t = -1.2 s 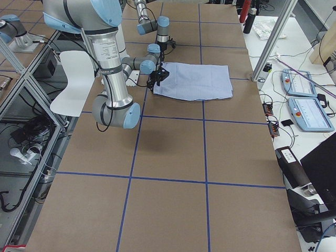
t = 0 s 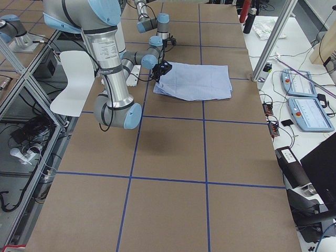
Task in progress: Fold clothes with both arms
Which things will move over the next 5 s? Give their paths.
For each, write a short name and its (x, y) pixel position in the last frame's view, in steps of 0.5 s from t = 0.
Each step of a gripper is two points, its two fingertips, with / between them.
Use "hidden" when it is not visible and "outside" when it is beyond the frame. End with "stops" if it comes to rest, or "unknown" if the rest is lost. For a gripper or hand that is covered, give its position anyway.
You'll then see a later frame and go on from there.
light blue shirt: (193, 81) (186, 79) (179, 76) (173, 74) (170, 73) (167, 72) (167, 72) (172, 73) (176, 74) (179, 74) (181, 74)
robot's left gripper: (161, 64)/(161, 64) (158, 58)/(158, 58) (149, 56)/(149, 56) (145, 47)/(145, 48) (141, 41)/(141, 41) (146, 39)/(146, 39) (156, 41)/(156, 41) (169, 42)/(169, 42) (179, 45)/(179, 45) (187, 49)/(187, 49) (192, 54)/(192, 54)
robot's right gripper: (158, 82)/(158, 82) (157, 78)/(157, 78) (148, 72)/(147, 72) (140, 67)/(140, 67) (138, 61)/(138, 62) (147, 61)/(147, 61) (158, 61)/(157, 61) (167, 64)/(166, 64) (174, 64)/(174, 64) (182, 68)/(182, 68) (189, 74)/(189, 74)

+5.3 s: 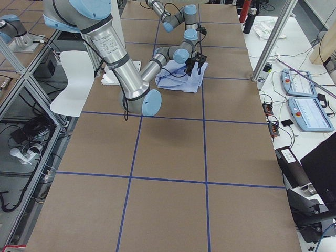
robot's left gripper: (194, 57)/(194, 57) (197, 57)/(197, 57) (200, 60)/(200, 60) (202, 57)/(205, 58) (195, 53)/(198, 55) (181, 59)/(181, 59) (174, 62)/(174, 63) (167, 64)/(168, 66) (163, 66)/(164, 68) stops
robot's right gripper: (190, 76)/(190, 76) (193, 79)/(193, 79) (194, 80)/(194, 80) (200, 78)/(196, 83) (202, 73)/(196, 81) (201, 70)/(195, 78) (201, 69)/(195, 77) (201, 68)/(195, 77) (201, 69)/(195, 77) (201, 69)/(195, 78) (201, 73)/(196, 83)

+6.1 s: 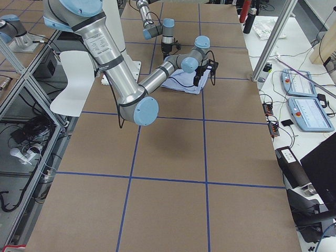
robot's left gripper: (165, 68)/(166, 69) (165, 69)/(165, 69) (167, 64)/(167, 64) (172, 59)/(172, 59) (181, 68)/(181, 68) (188, 77)/(188, 77) (193, 81)/(193, 81) (198, 82)/(198, 82) (201, 78)/(204, 78) (208, 70)/(211, 69) (211, 49)/(214, 50)
robot's right gripper: (201, 76)/(197, 86) (201, 76)/(197, 86) (202, 79)/(198, 89) (200, 86)/(197, 97) (197, 93)/(195, 104) (198, 95)/(196, 106) (199, 96)/(197, 107) (200, 96)/(198, 107) (200, 95)/(198, 106) (200, 94)/(198, 105) (197, 106)/(197, 119)

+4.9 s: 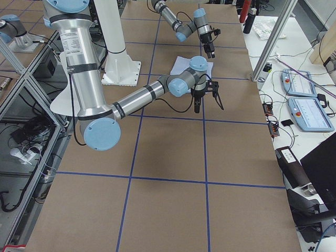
robot's left gripper: (210, 56)/(214, 56) (212, 29)/(212, 32) (209, 8)/(208, 13) outside/(203, 3) outside outside outside outside/(187, 1) stops
robot's right gripper: (198, 102)/(197, 114) (197, 116)/(198, 129) (194, 129)/(197, 143) (195, 147)/(197, 164) (191, 155)/(190, 173) (186, 160)/(185, 178) (185, 161)/(184, 179) (183, 165)/(181, 183) (182, 168)/(180, 186) (182, 155)/(180, 173) (177, 153)/(176, 171)

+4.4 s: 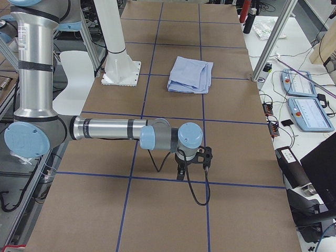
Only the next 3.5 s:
robot's right gripper: (183, 157)/(180, 175) (178, 152)/(177, 170) (174, 156)/(173, 175) stops

